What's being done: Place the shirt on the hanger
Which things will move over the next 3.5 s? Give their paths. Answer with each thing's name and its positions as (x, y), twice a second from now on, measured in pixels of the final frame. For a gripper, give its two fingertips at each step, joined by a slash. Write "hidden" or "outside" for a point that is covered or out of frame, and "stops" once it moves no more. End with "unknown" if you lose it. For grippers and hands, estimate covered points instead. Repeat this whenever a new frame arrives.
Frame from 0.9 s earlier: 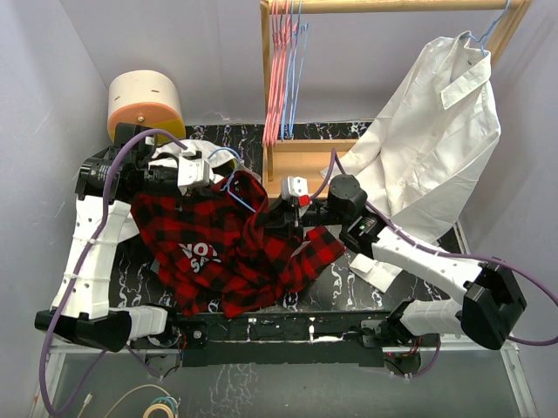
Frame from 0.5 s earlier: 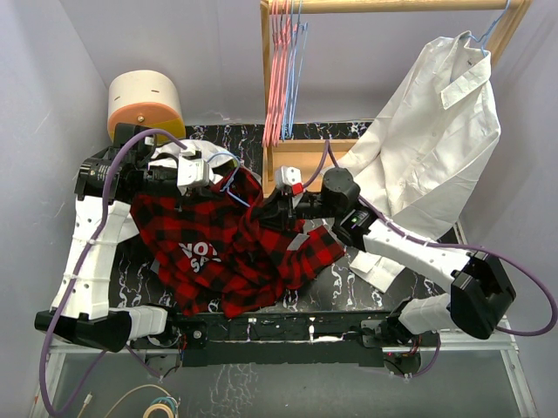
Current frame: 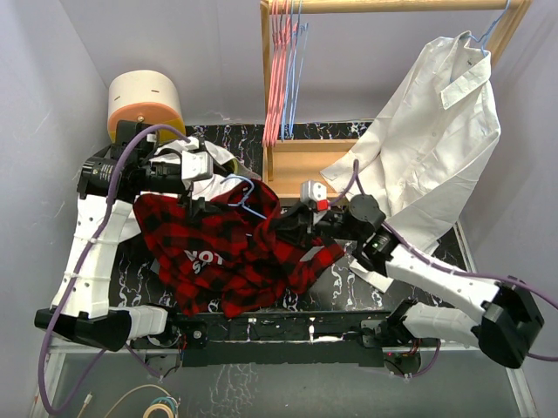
red and black plaid shirt: (230, 248) (246, 246) (272, 239) (313, 227) (356, 183) (381, 156) stops
blue wire hanger: (235, 212) (270, 205) (312, 187) (355, 162) (402, 97) (423, 61) stops
white collared shirt: (425, 157) (425, 157) (425, 157) (430, 158) (439, 161) (448, 160) stops
robot's left gripper: (226, 173)/(227, 211) (206, 163)/(219, 197) (189, 110)/(217, 138) (165, 111)/(201, 131) (150, 132)/(188, 151) (92, 139)/(142, 143) (87, 136)/(136, 136) (92, 143)/(138, 141)
robot's right gripper: (263, 228)/(263, 225) (297, 227)/(298, 224) (330, 219)/(333, 218) (359, 192)/(362, 192) (403, 126)/(406, 127) (413, 92)/(417, 93) (416, 83)/(419, 84) (415, 85)/(420, 86)

